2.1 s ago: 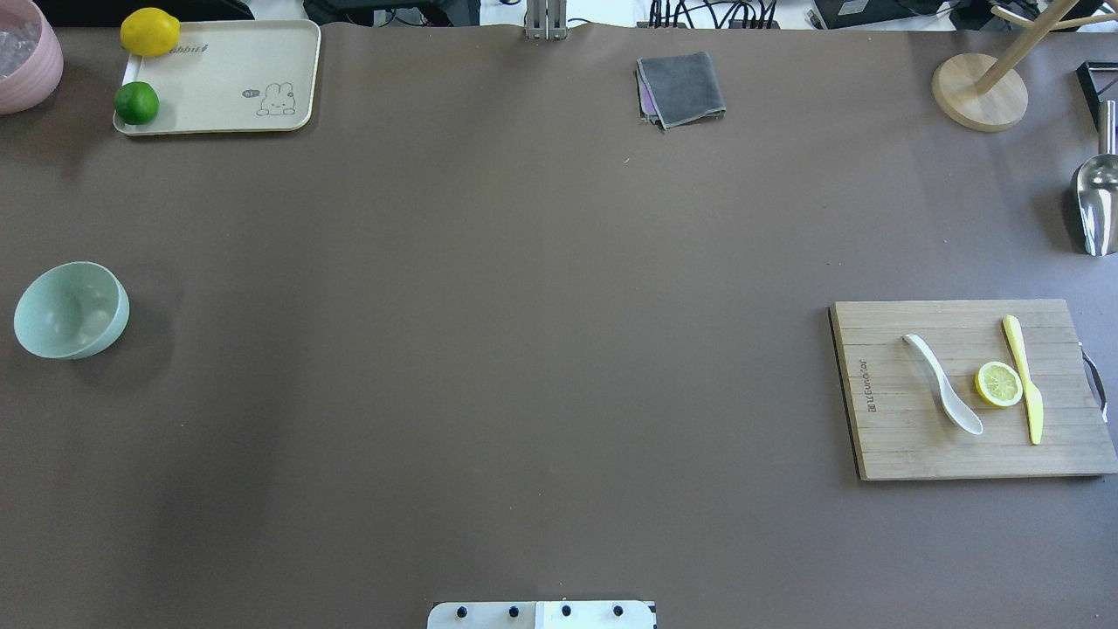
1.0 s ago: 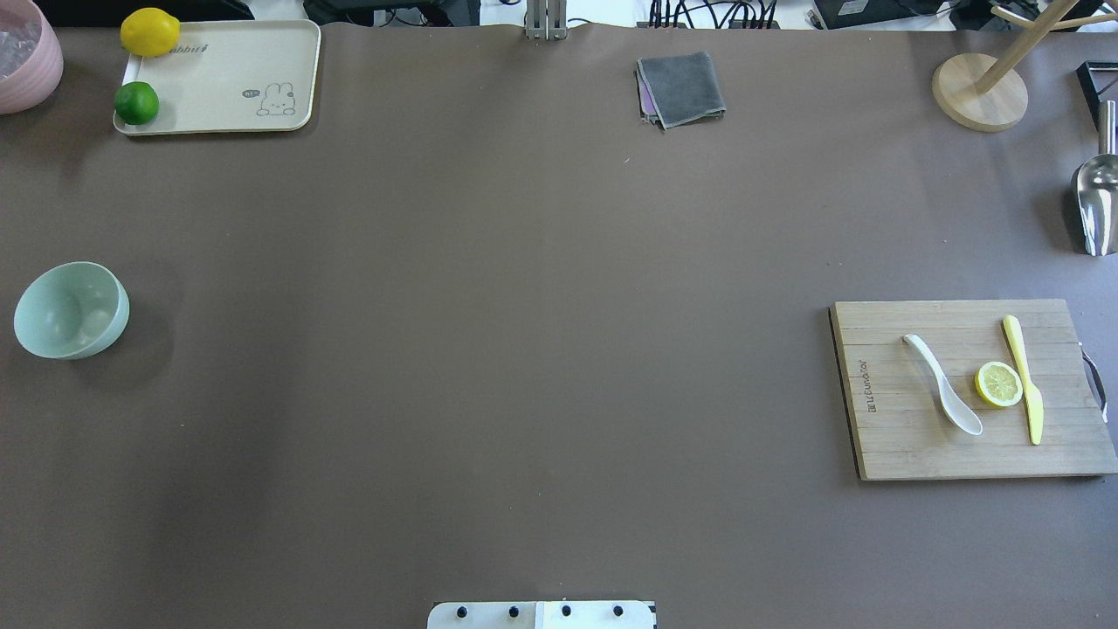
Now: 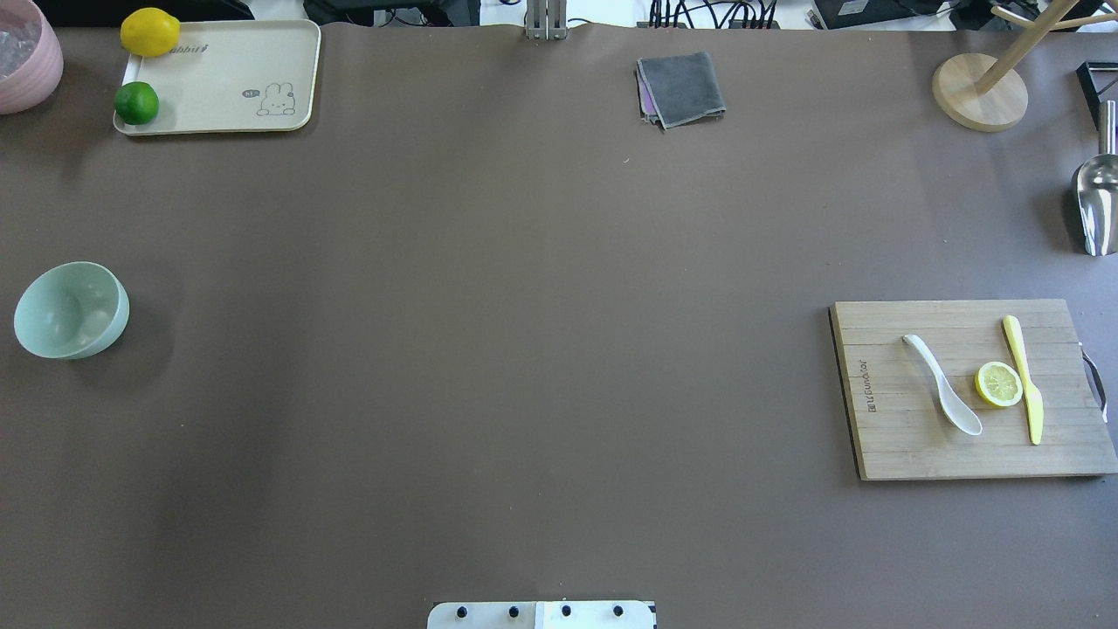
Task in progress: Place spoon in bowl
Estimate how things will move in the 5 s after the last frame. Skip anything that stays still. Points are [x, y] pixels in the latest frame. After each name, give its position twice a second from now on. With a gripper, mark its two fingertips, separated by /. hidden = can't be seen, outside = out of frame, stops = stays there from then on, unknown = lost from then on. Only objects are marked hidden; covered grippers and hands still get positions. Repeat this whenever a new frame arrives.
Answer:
light green bowl: [72, 311] [72, 311] [72, 311] [72, 311] [72, 311] [72, 311] [72, 311] [72, 311] [78, 310] [133, 267] [250, 190]
robot's left gripper: outside outside outside outside outside outside/[37, 269] [0, 292]/[48, 294] [21, 305]/[59, 308] [46, 309]/[50, 310] [94, 277]/[96, 277] [213, 211]/[215, 210]
robot's right gripper: outside outside outside outside [1097, 230]/outside [1075, 226]/outside [1052, 225]/[1100, 223] [1032, 226]/[1079, 222] [1016, 229]/[1063, 224] [999, 237]/[1046, 229] [978, 248]/[1022, 235]

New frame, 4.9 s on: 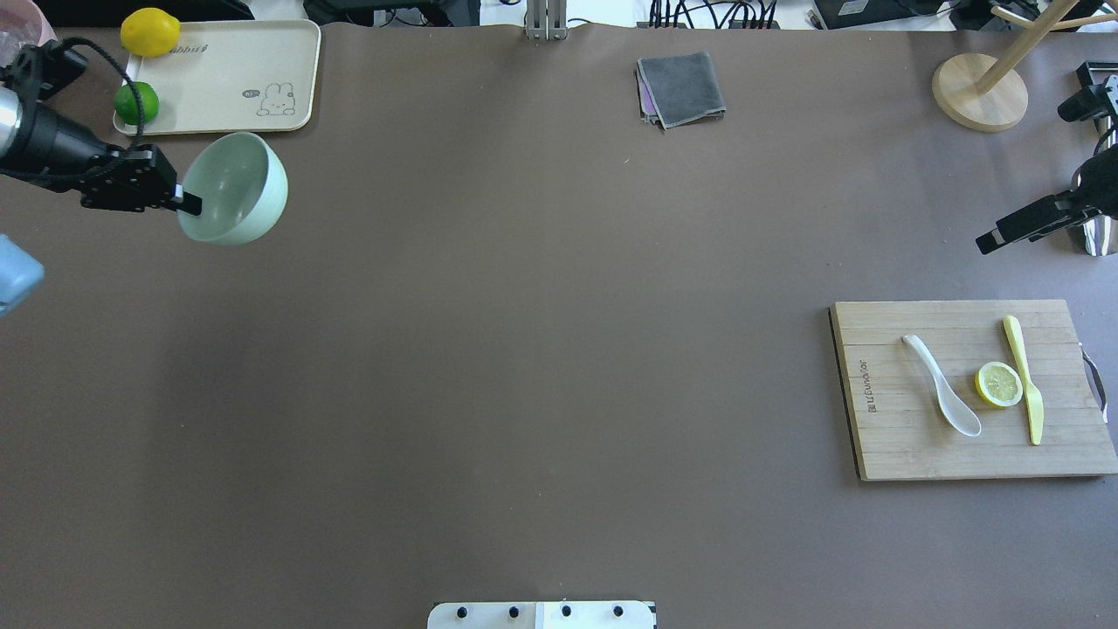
light green bowl: [232, 189] [403, 200] [504, 229] [548, 268] stops
robot's left gripper: [197, 212]/[199, 211] [360, 209]/[362, 208] [465, 248]/[468, 247] [505, 281]/[508, 281] [491, 284]/[533, 278] [454, 224]/[517, 209] [422, 204]/[485, 191] [355, 187]/[419, 183] [323, 176]/[388, 176] stops
robot's right gripper: [980, 247]/[1025, 234] [950, 257]/[992, 236] [921, 268]/[964, 243] [906, 277]/[947, 250] [893, 286]/[936, 261] [897, 316]/[943, 293] [929, 350]/[979, 329] [913, 366]/[966, 347] [899, 381]/[952, 361] [898, 382]/[944, 364] [915, 379]/[925, 375]

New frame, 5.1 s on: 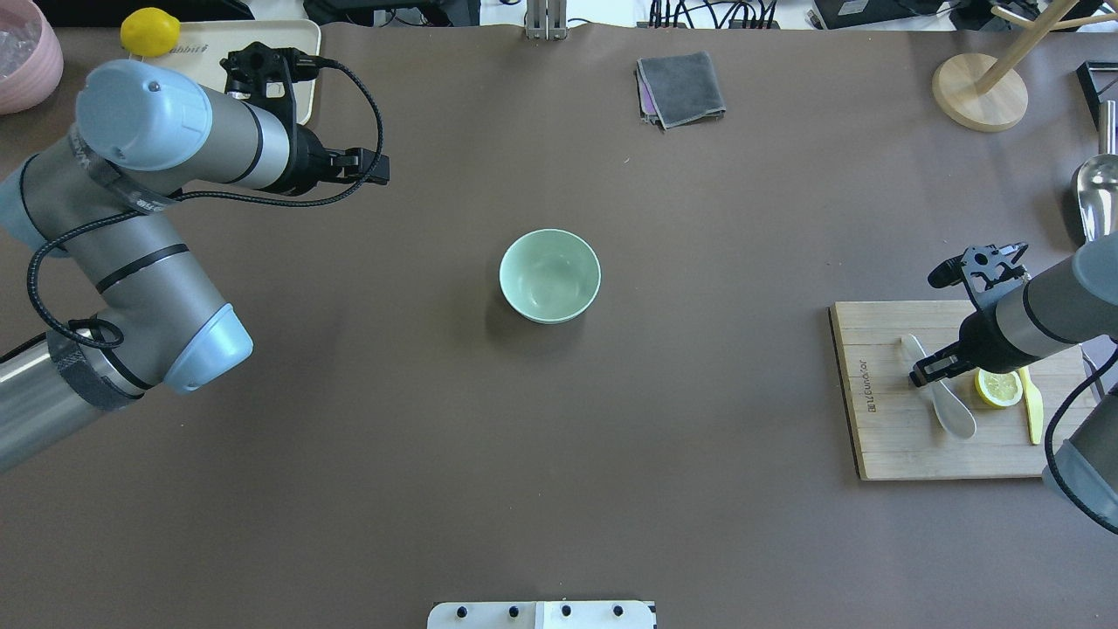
white soup spoon: [942, 391] [927, 361] [862, 301] [742, 250] [640, 237] [582, 242] [568, 250] [553, 258] [543, 264] stops
robot's left gripper: [320, 177]/[384, 177] [315, 177]/[379, 177] [247, 156]/[312, 165] [109, 119]/[179, 133] outside/[50, 112] outside/[43, 117] outside/[48, 116] outside/[56, 109] outside/[56, 104] outside/[10, 102] outside
robot's right gripper: [917, 378]/[923, 375] [906, 350]/[910, 348] [831, 271]/[836, 270] [720, 233]/[726, 232] [618, 209]/[624, 209] [569, 224]/[574, 224] [559, 222]/[564, 222] [528, 217]/[564, 218] [542, 185]/[611, 190] [715, 179]/[791, 171] [969, 201]/[1043, 179]

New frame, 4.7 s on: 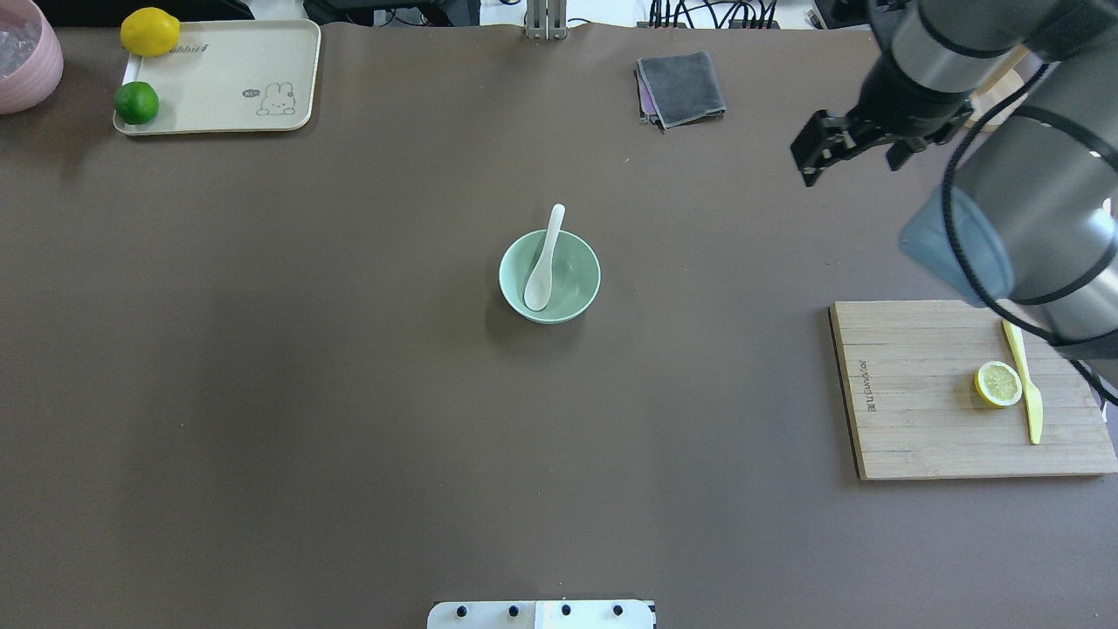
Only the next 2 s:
robot's right gripper: [804, 181]/[882, 166] [1029, 217]/[1101, 195] outside outside outside

